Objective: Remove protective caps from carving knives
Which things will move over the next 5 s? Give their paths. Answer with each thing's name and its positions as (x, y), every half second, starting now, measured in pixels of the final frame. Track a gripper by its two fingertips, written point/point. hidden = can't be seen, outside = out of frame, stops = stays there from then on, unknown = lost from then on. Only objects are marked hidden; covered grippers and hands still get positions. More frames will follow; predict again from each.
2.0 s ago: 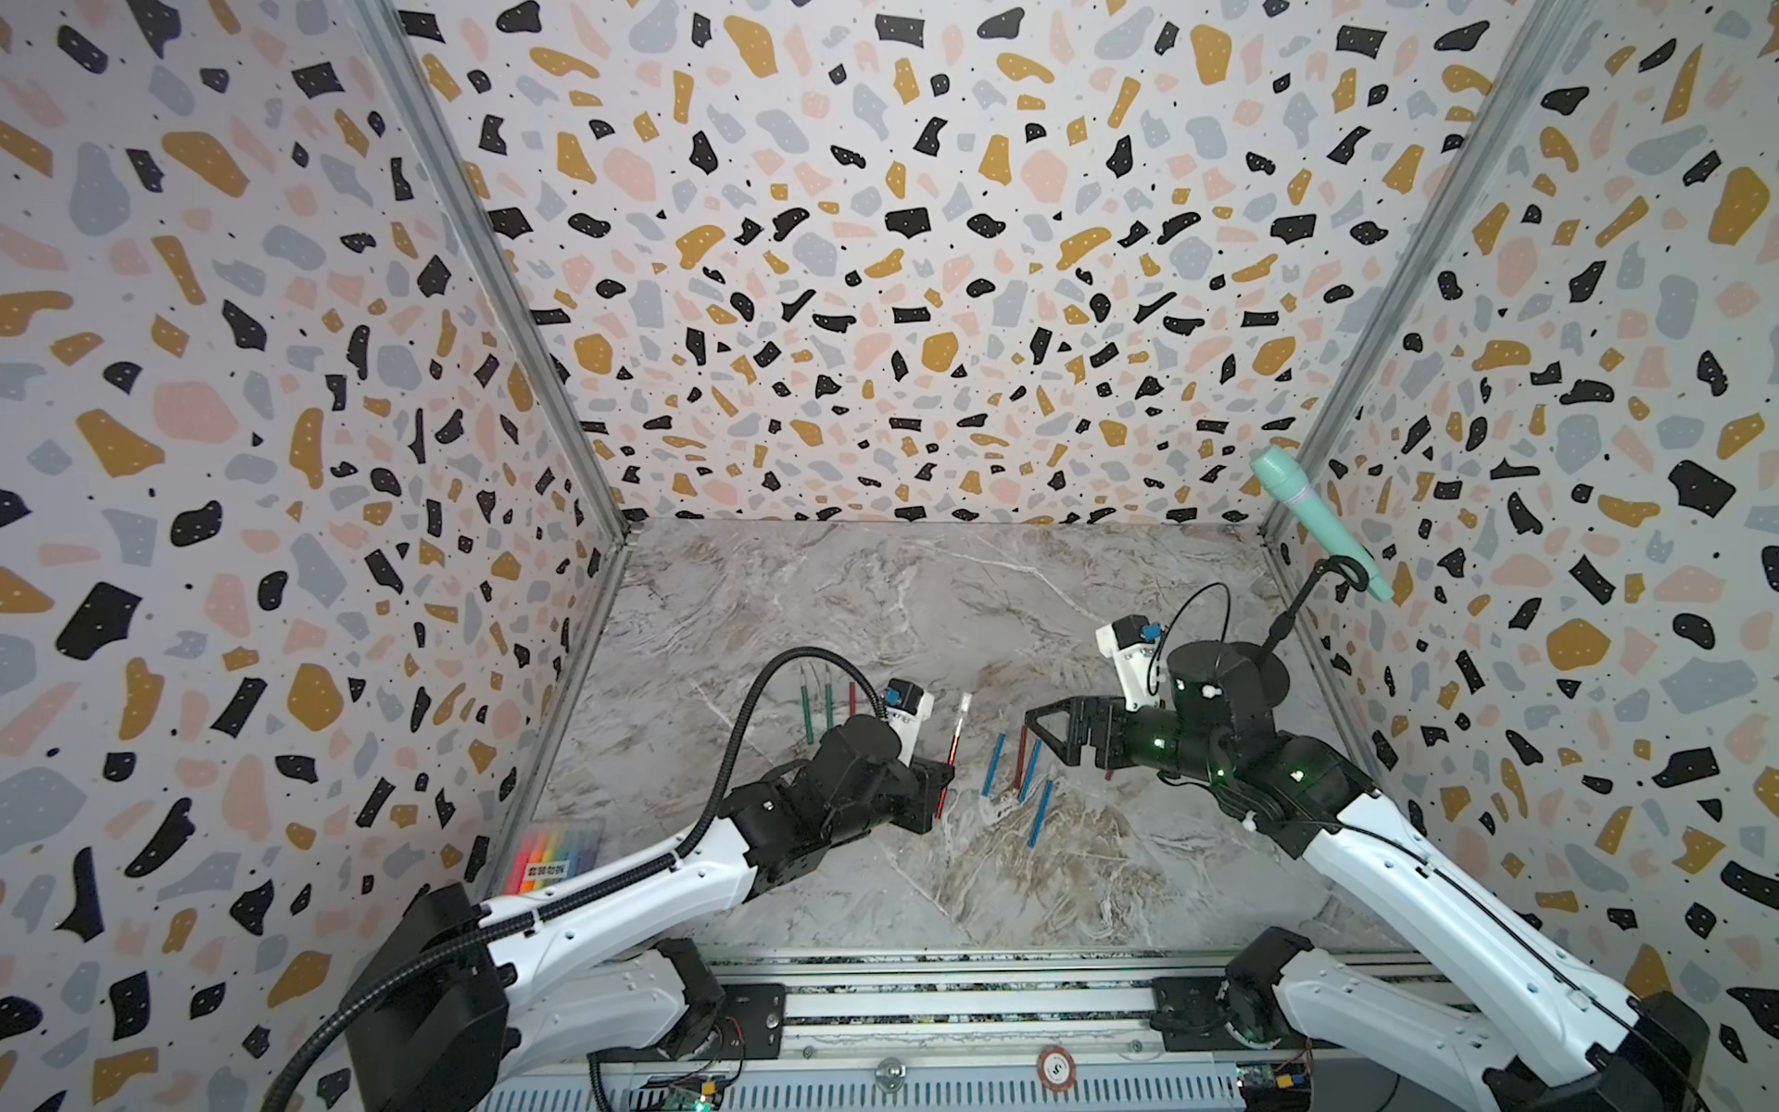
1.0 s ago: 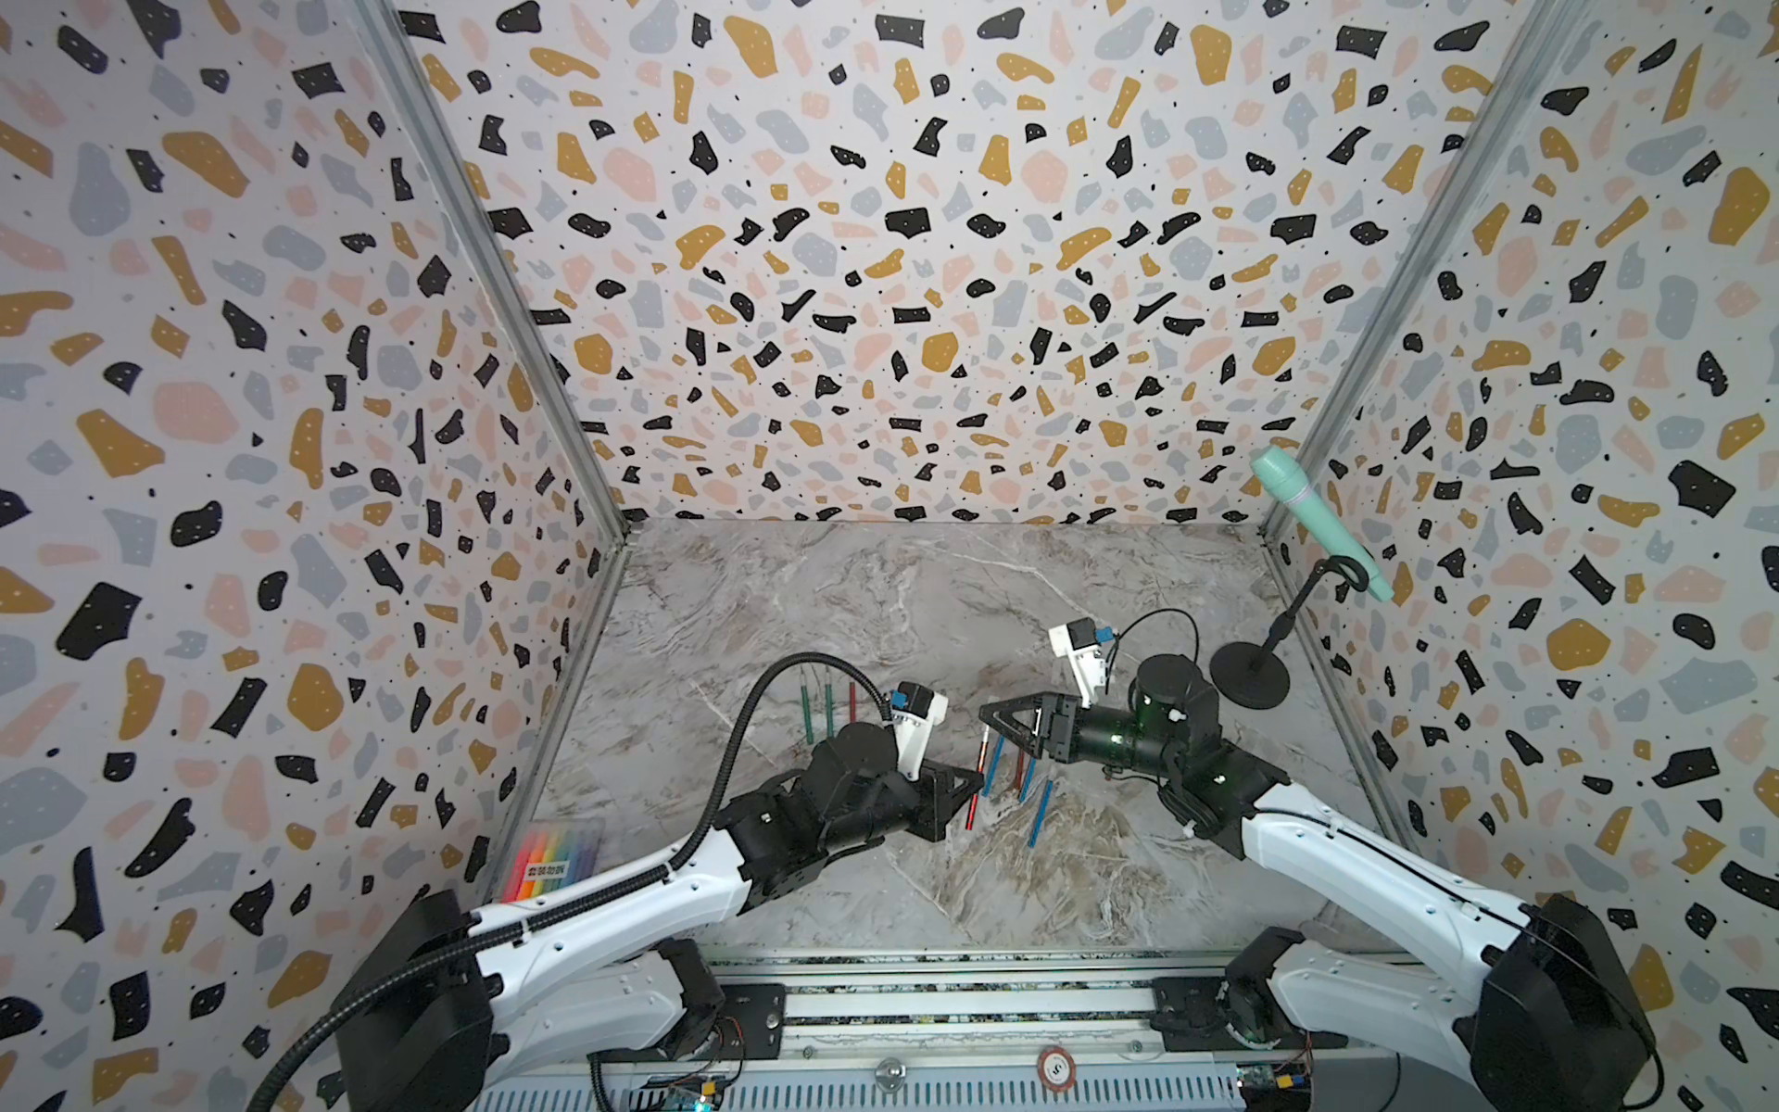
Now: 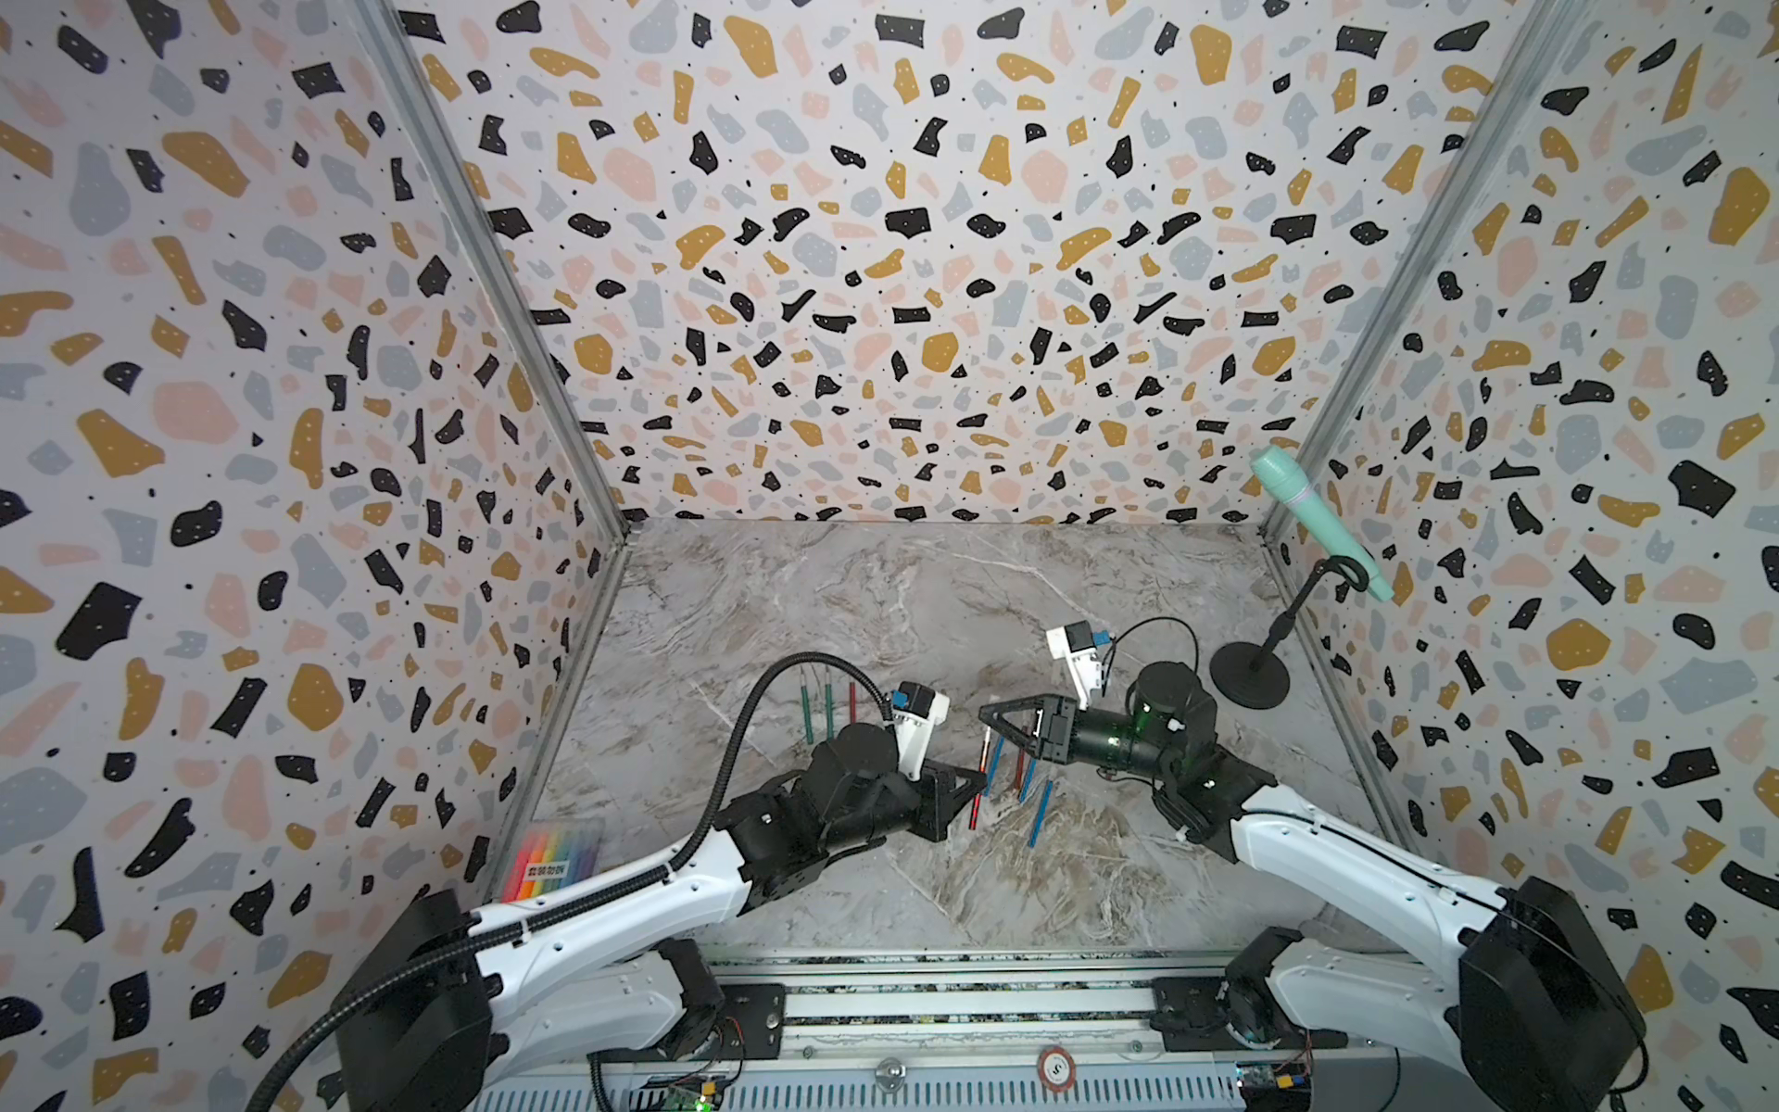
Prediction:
red carving knife: (981, 776) (984, 773) (984, 773) (986, 775) (994, 773) (997, 771) (994, 792) (989, 820) (984, 848) hidden hidden
translucent cap of red knife: (990, 712) (992, 706) (992, 706) (997, 708) (1005, 709) (1008, 707) (1024, 685) (1043, 658) (1062, 631) hidden hidden
robot's left gripper: (979, 780)/(981, 781) (982, 779)/(984, 779) (982, 778)/(984, 778) (983, 781)/(985, 782) (992, 782)/(994, 783) (998, 781)/(999, 782) (998, 788)/(999, 788) (999, 843)/(1001, 844) (985, 840)/(987, 841) (961, 772)/(963, 772) (909, 739)/(911, 739)
robot's right gripper: (984, 714)/(990, 715) (985, 715)/(989, 716) (987, 715)/(989, 716) (991, 716)/(992, 717) (1001, 713)/(1003, 713) (1007, 711)/(1009, 712) (1005, 716)/(1007, 718) (1014, 666)/(1016, 667) (1058, 638)/(1060, 640) (1090, 661)/(1093, 663) (1122, 675)/(1126, 676)

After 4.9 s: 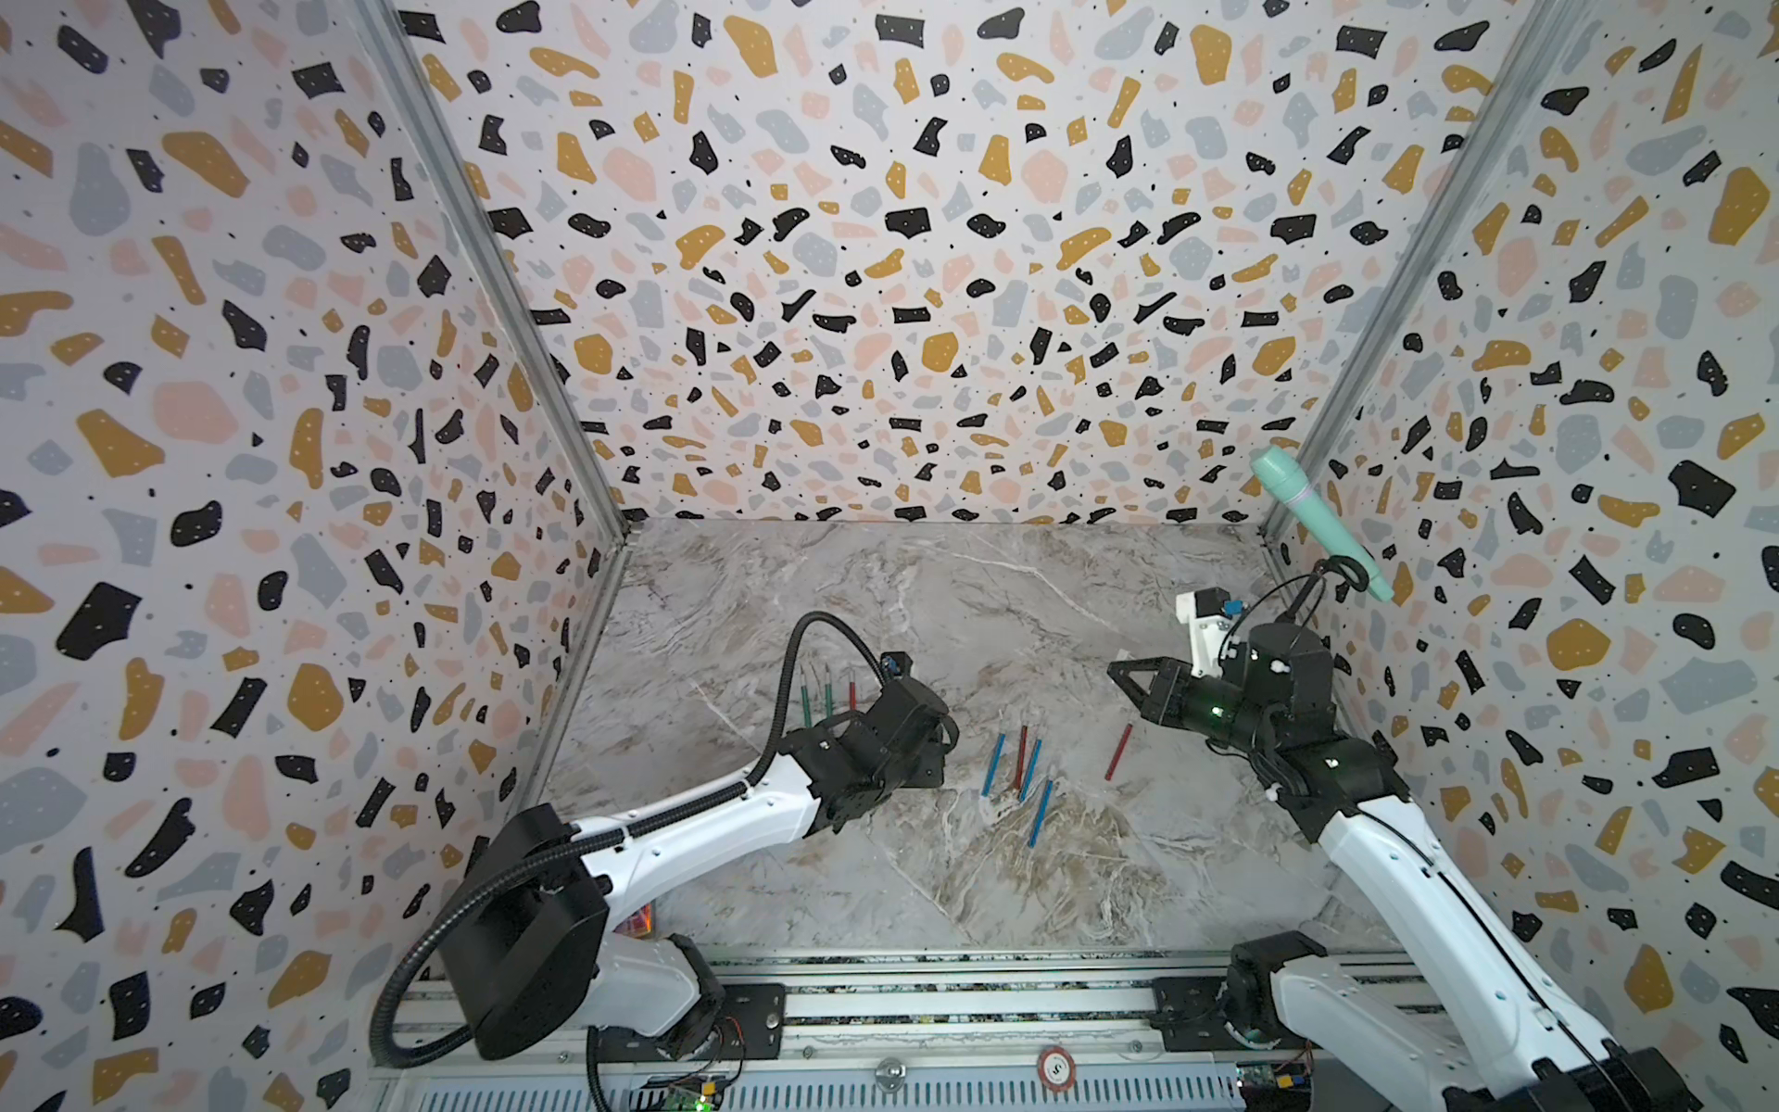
red carving knife: hidden (862, 756) (866, 737) (871, 719) stops
robot's left gripper: (922, 744)/(923, 744) (889, 723)/(890, 723) (880, 720)/(881, 720) (873, 709)/(875, 708) (871, 713)/(873, 713) (869, 710)/(873, 709) (866, 710)/(874, 709) (860, 710)/(878, 710) (867, 689)/(892, 688) (882, 607)/(917, 603) (828, 626)/(887, 624)
robot's right gripper: (1113, 666)/(1117, 668) (1144, 709)/(1149, 709) (1147, 725)/(1153, 725) (1146, 726)/(1152, 726) (1145, 727)/(1151, 727) (1145, 728)/(1151, 728) (1145, 728)/(1151, 727) (1144, 728)/(1150, 728) (1144, 728)/(1150, 727) (1143, 728)/(1149, 728) (1129, 729)/(1136, 730)

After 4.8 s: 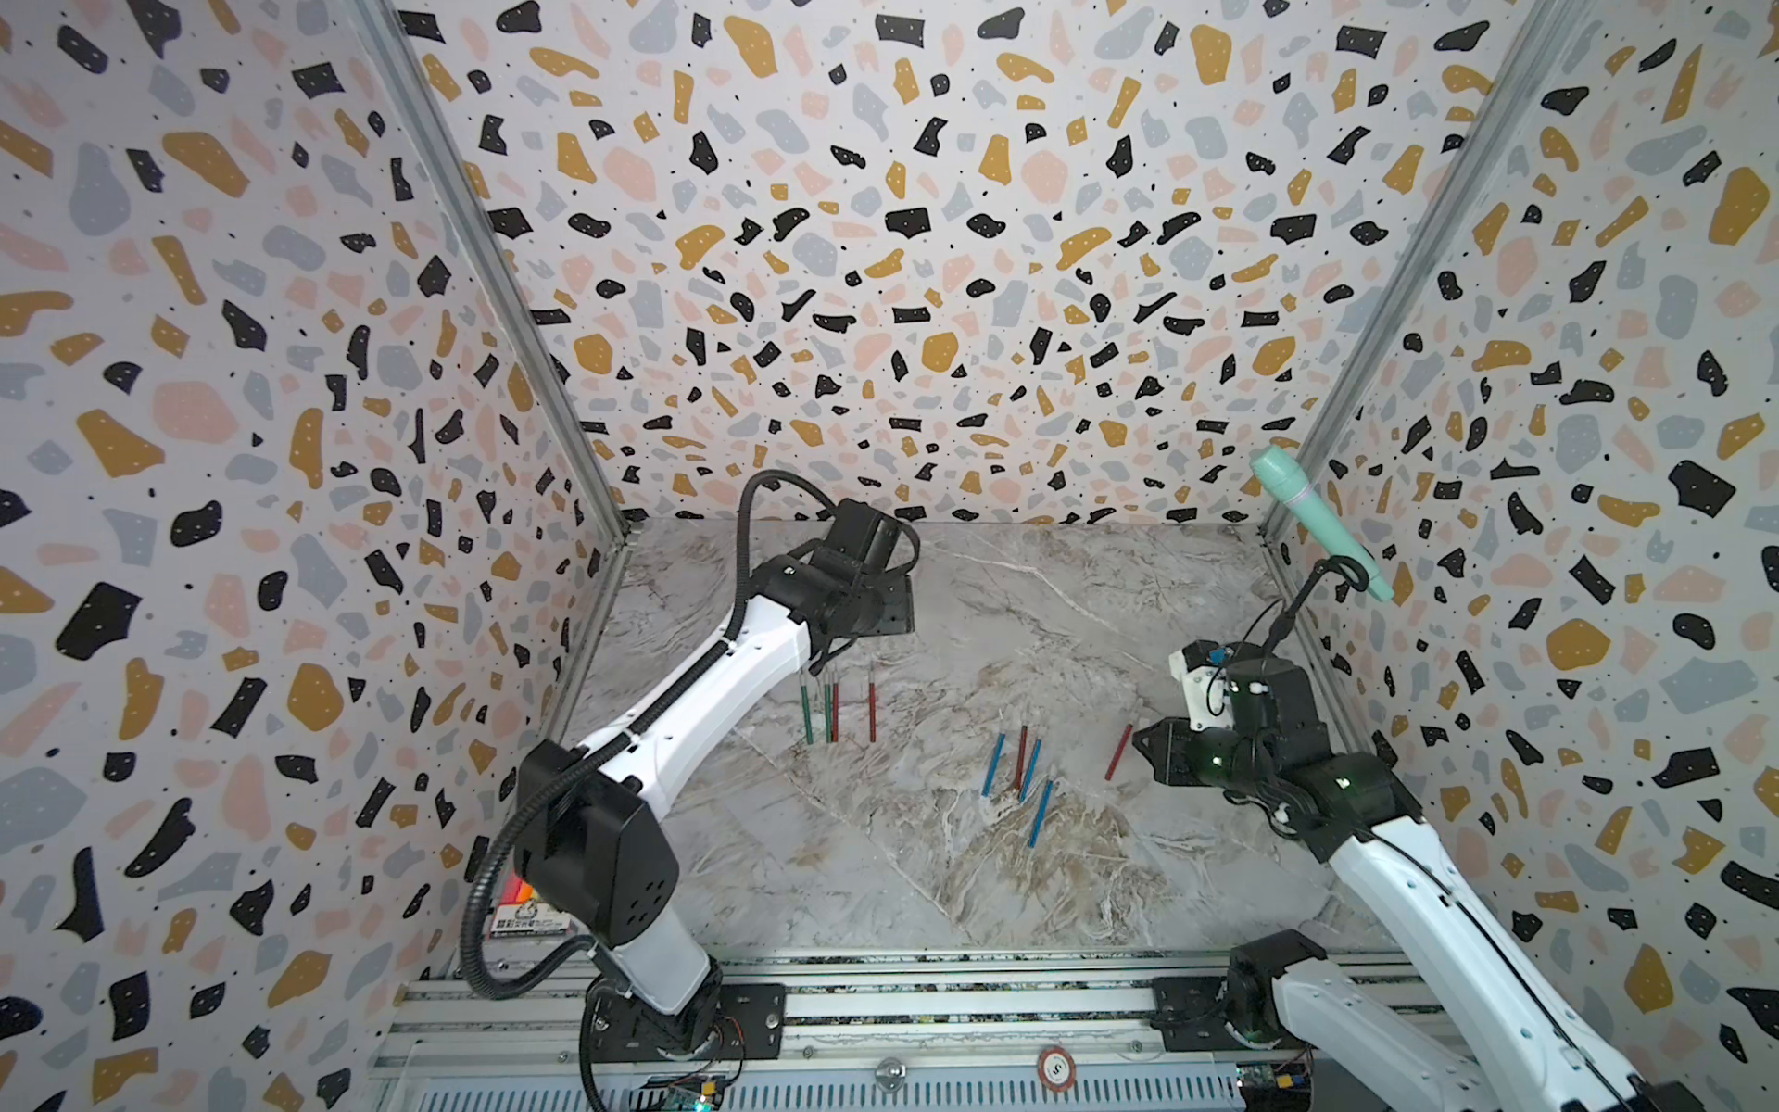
robot's left gripper: (854, 610)/(905, 607) (773, 664)/(851, 662) (758, 676)/(836, 675) (746, 671)/(825, 667) (750, 672)/(829, 671) (750, 673)/(828, 672) (752, 675)/(830, 675) (753, 676)/(831, 677) (756, 677)/(833, 680) (772, 689)/(848, 699) (803, 697)/(878, 712)
robot's right gripper: (1133, 735)/(1139, 735) (1123, 694)/(1129, 695) (1115, 670)/(1122, 670) (1102, 672)/(1109, 671) (1095, 669)/(1101, 668) (1088, 672)/(1094, 671) (1090, 672)/(1096, 672) (1088, 672)/(1103, 672) (1088, 671)/(1109, 670) (1100, 601)/(1148, 604) (1111, 654)/(1174, 654)

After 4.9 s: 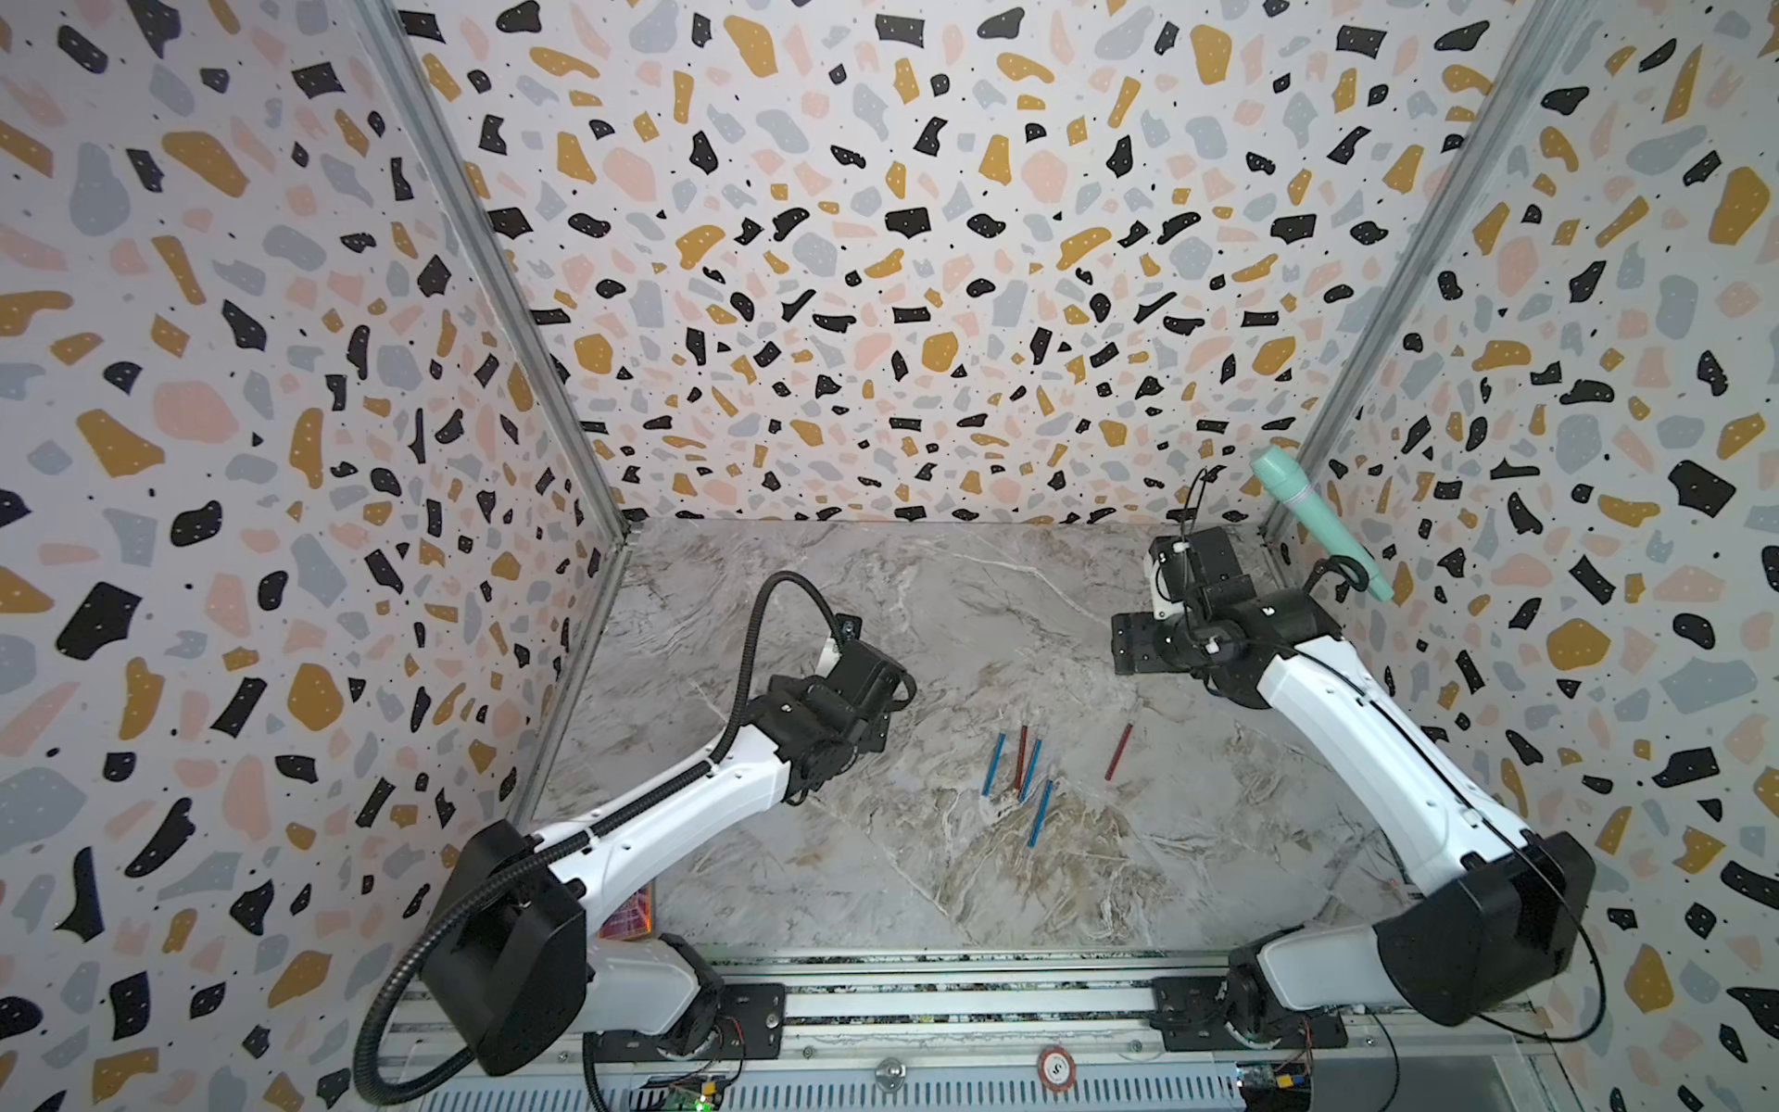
robot's left gripper: (791, 694)/(866, 707) (861, 726)/(932, 749) (897, 751)/(966, 778) (904, 760)/(971, 787) (923, 755)/(987, 781) (954, 751)/(1000, 771) (967, 757)/(1005, 773) stops
robot's right gripper: (1112, 640)/(1174, 642) (1125, 718)/(1197, 717) (1122, 739)/(1193, 739) stops

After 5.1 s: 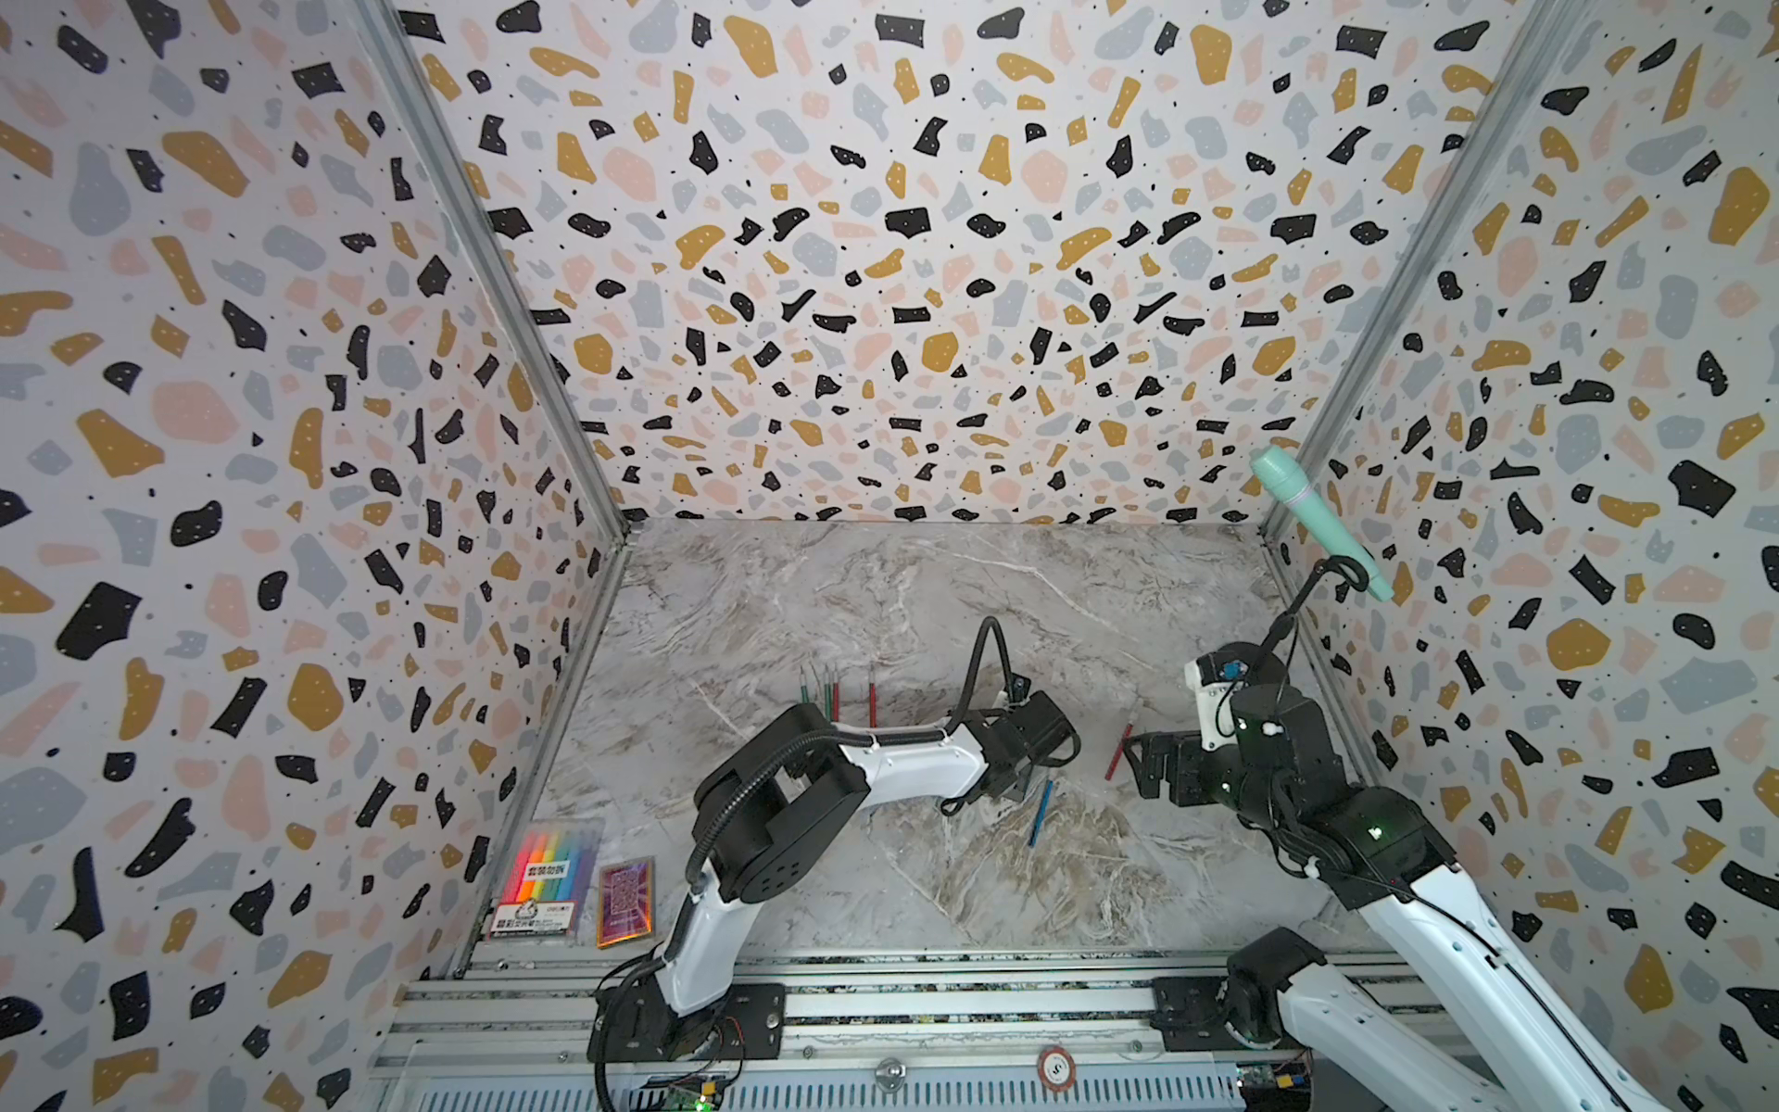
robot's left gripper: (980, 755)/(999, 763) (985, 753)/(999, 758) (988, 754)/(996, 757) (986, 755)/(989, 756) (972, 747)/(974, 748) (990, 763)/(992, 764) (1012, 767)/(1014, 768) stops
robot's right gripper: (1124, 738)/(1194, 737) (1124, 738)/(1193, 737) (1124, 738)/(1193, 737) (1124, 738)/(1193, 737) (1117, 739)/(1186, 738) (1066, 709)/(1111, 717) (1024, 717)/(1052, 726) (1021, 712)/(1043, 719) stops

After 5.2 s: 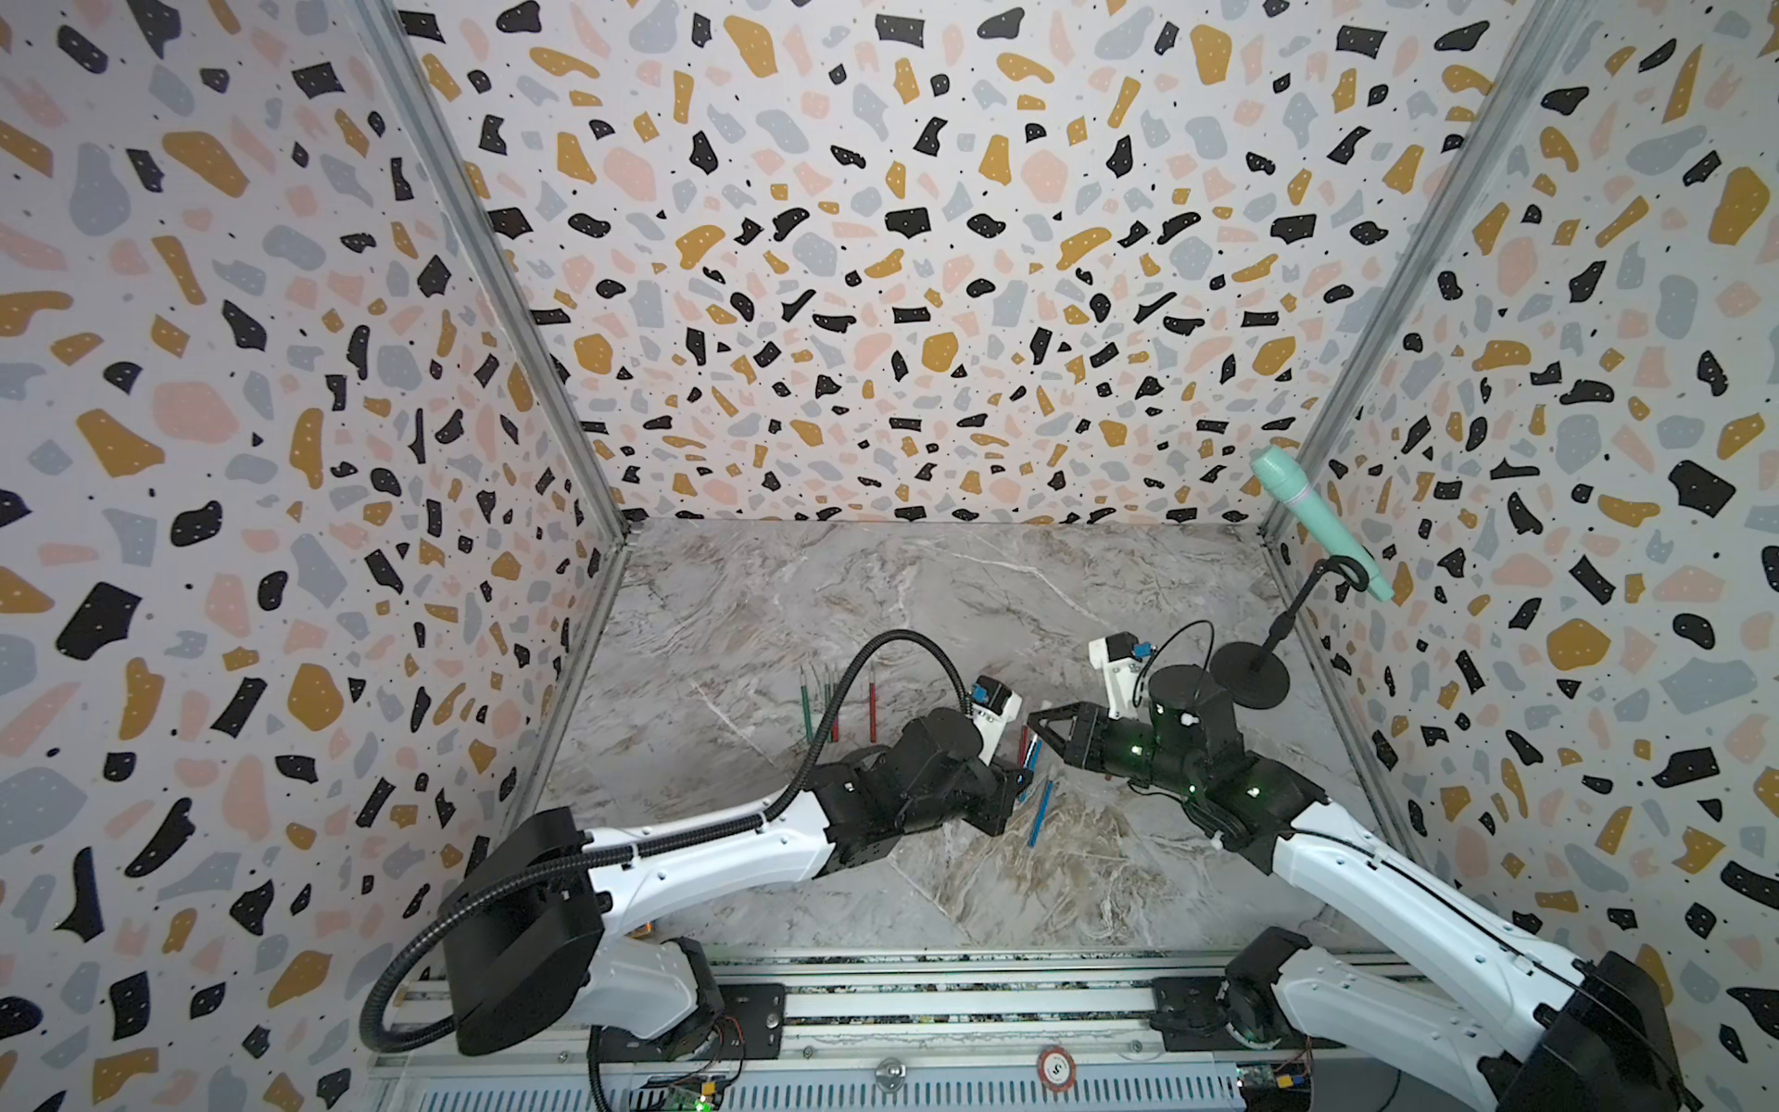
blue carving knife: (1026, 770) (1030, 761) (1035, 752) (1037, 746) (1018, 768) hidden hidden (884, 739) stops
translucent cap of blue knife: (1040, 726) (1045, 711) (1051, 695) (1055, 684) (1080, 634) hidden hidden hidden hidden hidden hidden
robot's left gripper: (1022, 772)/(1027, 775) (1026, 775)/(1029, 776) (1040, 746)/(1042, 747) (1040, 742)/(1042, 743) (1013, 792)/(1016, 792) (958, 740)/(960, 740) (902, 703)/(904, 702) stops
robot's right gripper: (1030, 717)/(1034, 719) (1035, 716)/(1040, 718) (1051, 679)/(1055, 681) (1053, 673)/(1057, 675) (1088, 592)/(1091, 593) (1132, 592)/(1136, 593) (1141, 689)/(1146, 689) (1140, 723)/(1144, 723) stops

